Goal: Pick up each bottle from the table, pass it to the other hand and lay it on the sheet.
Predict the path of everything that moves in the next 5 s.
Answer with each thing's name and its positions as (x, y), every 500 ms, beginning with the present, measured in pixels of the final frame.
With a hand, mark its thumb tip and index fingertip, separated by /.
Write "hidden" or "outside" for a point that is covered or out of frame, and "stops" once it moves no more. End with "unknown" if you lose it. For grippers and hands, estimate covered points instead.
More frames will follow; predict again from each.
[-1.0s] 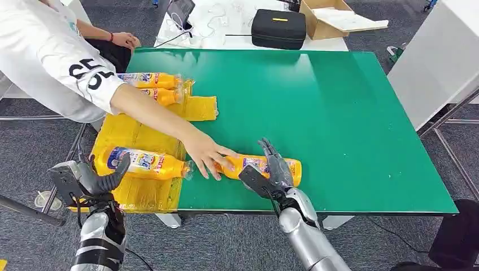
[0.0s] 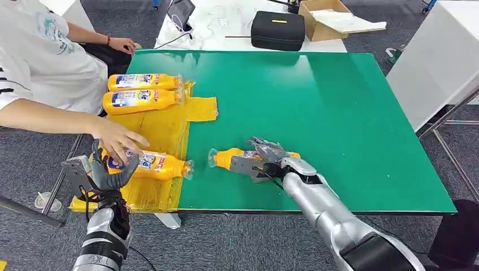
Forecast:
orange detergent bottle: (257, 164) (257, 163) (256, 156) (251, 123) (248, 140) (210, 156) (204, 159) (197, 161) (189, 162) (155, 147) (120, 126)
orange detergent bottle: (142, 163) (142, 157) (141, 128) (139, 119) stops
left robot hand: (135, 156)/(96, 142) (137, 155)/(98, 141) (138, 157)/(100, 142) (139, 160)/(103, 147) (177, 162)/(169, 133) (202, 172)/(184, 147) (202, 171)/(182, 148) (202, 169)/(180, 149) (195, 164)/(170, 149) (164, 144)/(131, 136) (137, 131)/(111, 116)
right robot hand: (253, 175)/(251, 140) (253, 173)/(249, 146) (251, 166)/(251, 141) (251, 144)/(263, 113) (247, 159)/(261, 129) (214, 180)/(224, 147) (208, 183)/(218, 150) (202, 185)/(212, 152) (199, 184)/(216, 146) (217, 171)/(241, 125) (250, 161)/(269, 105)
human hand (person's right) on the left: (148, 144)/(142, 154) (144, 146)/(132, 155) (135, 118)/(136, 127) (124, 94)/(129, 107) (107, 60)/(109, 68) (112, 71)/(107, 79) (110, 72)/(107, 80) (109, 72)/(107, 81) (109, 72)/(107, 82) (110, 71)/(108, 81) (113, 71)/(108, 81)
human hand (person's left) on the right: (138, 44)/(139, 50) (140, 48)/(139, 54) (132, 50)/(132, 58) (131, 47)/(131, 55) (131, 47)/(131, 53) (132, 47)/(132, 53) (132, 47)/(133, 53) (133, 46)/(133, 53) (133, 46)/(133, 53) (132, 47)/(131, 56) (131, 48)/(131, 57)

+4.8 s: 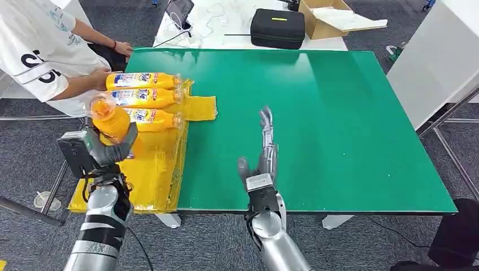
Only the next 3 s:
orange detergent bottle: (115, 126) (127, 127) (122, 143) (119, 155) (120, 162) stops
left robot hand: (134, 125)/(93, 120) (142, 140)/(139, 109) (140, 152)/(143, 128) (141, 167)/(150, 140) (146, 185)/(159, 145) (170, 157)/(153, 121) (98, 129)/(37, 112)
right robot hand: (242, 159)/(263, 109) (261, 165)/(277, 100) (261, 164)/(273, 100) (259, 163)/(268, 101) (254, 161)/(260, 103) (249, 166)/(255, 108) (246, 170)/(280, 126)
human hand (person's right) on the left: (111, 71)/(108, 81) (117, 72)/(109, 81) (117, 72)/(109, 81) (117, 73)/(109, 81) (116, 74)/(110, 82) (120, 73)/(109, 81) (123, 38)/(132, 46)

